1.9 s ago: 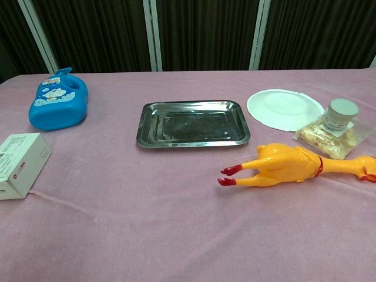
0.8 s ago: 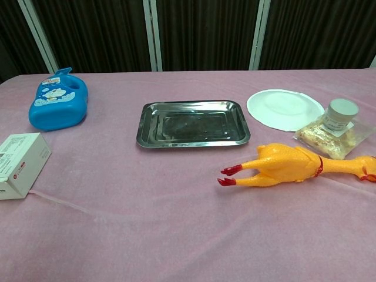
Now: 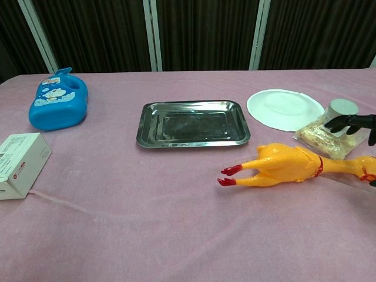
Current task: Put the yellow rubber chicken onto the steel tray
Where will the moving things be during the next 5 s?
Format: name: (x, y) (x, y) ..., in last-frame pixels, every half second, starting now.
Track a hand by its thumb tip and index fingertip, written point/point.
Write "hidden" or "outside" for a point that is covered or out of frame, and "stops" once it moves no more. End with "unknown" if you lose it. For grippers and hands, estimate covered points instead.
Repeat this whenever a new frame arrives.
yellow rubber chicken: (300, 166) (300, 166) (300, 166) (300, 171) (305, 170) (292, 151) (260, 127) (228, 116) (222, 119) (223, 110) (219, 112)
left robot hand: outside outside outside outside outside outside (72, 127)/(110, 40) (120, 133)/(147, 53) (160, 136)/(184, 67) (162, 121)/(179, 76) (169, 120)/(182, 80)
right robot hand: (370, 183)/(325, 126) (353, 182)/(322, 147) (339, 186)/(313, 153) (329, 184)/(312, 160) (334, 180)/(319, 160) (326, 166)/(311, 140) (294, 144)/(280, 115) (262, 132)/(250, 105) (256, 130)/(243, 105) (254, 126)/(243, 100) (250, 127)/(239, 102)

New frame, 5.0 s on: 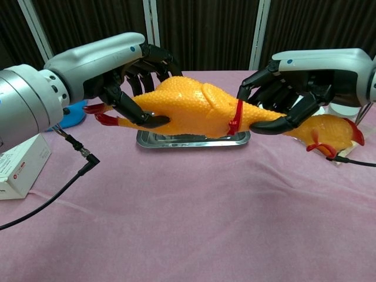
yellow rubber chicken: (219, 112) (220, 107) (216, 108) (210, 108) (206, 102) (207, 101) (206, 99) (206, 99) (213, 100) (236, 95) (209, 91)
left robot hand: (169, 120)/(182, 80) (173, 115)/(185, 71) (169, 130)/(187, 63) (172, 130)/(190, 75) (178, 110)/(184, 69) (176, 121)/(185, 52) (178, 115)/(184, 59) (178, 109)/(182, 62) (164, 114)/(175, 28) (112, 93)/(110, 6) (34, 92)/(41, 8)
right robot hand: (250, 127)/(239, 102) (251, 125)/(241, 98) (249, 122)/(238, 98) (242, 123)/(231, 98) (236, 124)/(227, 92) (238, 121)/(230, 91) (237, 119)/(229, 89) (239, 120)/(231, 89) (251, 120)/(243, 93) (268, 113)/(263, 90) (233, 105)/(234, 85)

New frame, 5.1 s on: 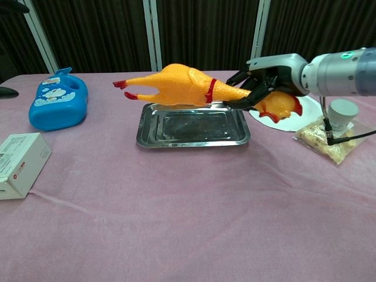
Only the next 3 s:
yellow rubber chicken: (201, 90) (192, 100) (197, 104) (195, 114) stops
right robot hand: (224, 103)/(226, 85) (211, 110)/(213, 95) (215, 113)/(214, 95) (219, 123)/(211, 87) (261, 91)/(250, 63) (323, 76)/(311, 40) outside

